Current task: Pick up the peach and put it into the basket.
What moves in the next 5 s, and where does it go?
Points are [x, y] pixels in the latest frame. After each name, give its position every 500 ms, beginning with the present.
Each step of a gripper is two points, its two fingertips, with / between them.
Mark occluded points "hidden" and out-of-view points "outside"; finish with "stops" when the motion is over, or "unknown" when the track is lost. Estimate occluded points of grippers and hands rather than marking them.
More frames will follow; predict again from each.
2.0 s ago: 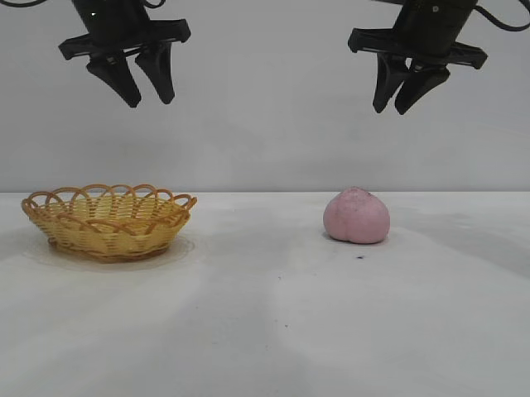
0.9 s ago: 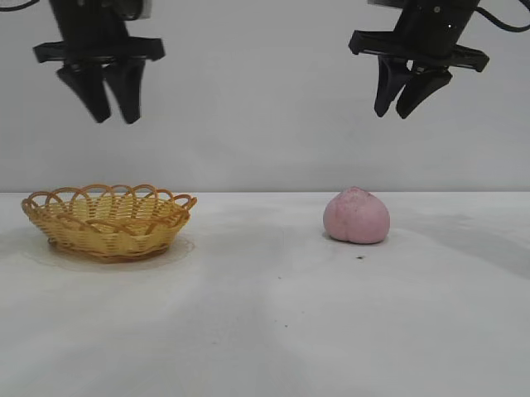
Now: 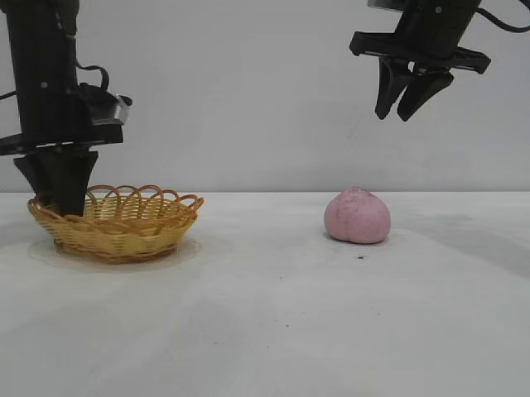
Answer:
yellow wicker basket: [116, 224] [196, 211] [208, 218] [217, 223] stops
left gripper: [56, 222]/[73, 222] [119, 211]/[133, 205] [127, 223]/[141, 217] [131, 234]/[148, 227] [100, 188]/[148, 174] [12, 167]/[27, 162] outside outside outside outside outside
right gripper: [381, 118]/[403, 120] [381, 119]/[404, 121] [381, 120]/[404, 122] [380, 120]/[404, 122] [379, 120]/[403, 122] [379, 120]/[403, 122] [379, 121]/[403, 124] [377, 123]/[402, 126] [376, 127]/[402, 130] [375, 131]/[402, 134] [370, 142]/[398, 146]

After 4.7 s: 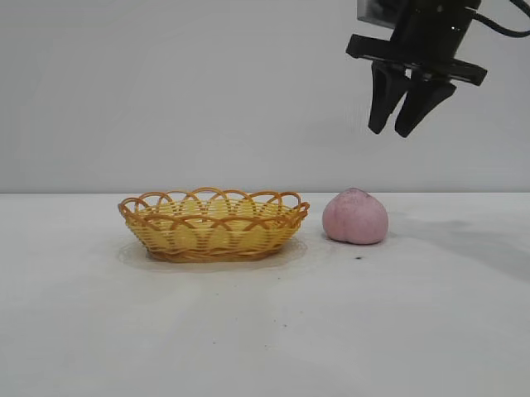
pink peach: [356, 217] [356, 217] [356, 217] [320, 203] [261, 180] [212, 172] [206, 215] stops
right gripper: [374, 132]/[402, 136] [368, 147]/[396, 152] [361, 163]/[390, 168] [323, 162]/[348, 166] [263, 152]/[282, 153] [212, 146]/[230, 147] [217, 149]/[258, 156] [376, 115]/[418, 115] outside outside outside

